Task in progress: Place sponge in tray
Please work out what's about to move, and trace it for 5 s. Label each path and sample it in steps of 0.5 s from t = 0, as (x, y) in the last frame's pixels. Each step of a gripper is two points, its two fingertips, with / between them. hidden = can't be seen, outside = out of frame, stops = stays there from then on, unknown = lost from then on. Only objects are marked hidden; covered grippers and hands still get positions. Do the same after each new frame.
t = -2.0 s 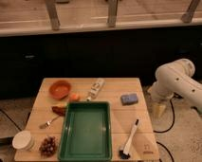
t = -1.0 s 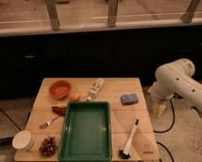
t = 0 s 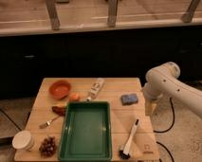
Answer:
robot's right gripper: (148, 115)/(143, 94) (146, 113)/(140, 93) (142, 111)/(136, 92) (140, 111)/(133, 93) (138, 111)/(132, 93) (138, 111)/(131, 94) (137, 111)/(130, 94) (137, 111)/(130, 95) (137, 111)/(130, 96) (136, 110)/(129, 97) (135, 111)/(129, 98)

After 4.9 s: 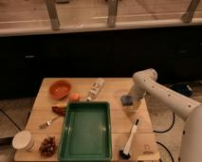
robot's right gripper: (135, 111)/(129, 97) (135, 111)/(129, 99) (133, 110)/(129, 101) (132, 107)/(130, 103) (132, 106)/(131, 105) (132, 106)/(131, 104) (133, 103)/(132, 101) (134, 101)/(133, 99) (133, 100)/(132, 98) (132, 100)/(131, 98) (129, 101)/(128, 99)

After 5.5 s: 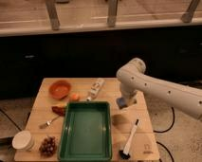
blue sponge: (126, 102) (123, 103) (120, 104) (115, 104) (111, 105) (106, 106) (102, 107) (99, 108) (97, 110) (95, 112) (92, 113)
robot's right gripper: (126, 102)/(125, 100) (123, 103)/(122, 101) (119, 104)/(117, 102) (114, 104)/(113, 102) (111, 105)/(109, 103) (106, 106)/(104, 105) (102, 108)/(100, 106) (99, 109)/(97, 108) (97, 111)/(95, 110) (95, 112)/(93, 111) (93, 113)/(91, 112)

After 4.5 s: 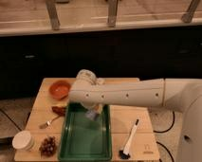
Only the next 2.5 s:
blue sponge: (95, 112) (92, 113) (87, 115) (87, 117) (86, 119) (86, 120)
robot's right gripper: (95, 112)/(93, 111) (93, 113)/(91, 112) (91, 116)/(89, 115) (90, 118)/(88, 117) (89, 119)/(87, 119) (90, 121)/(87, 120)

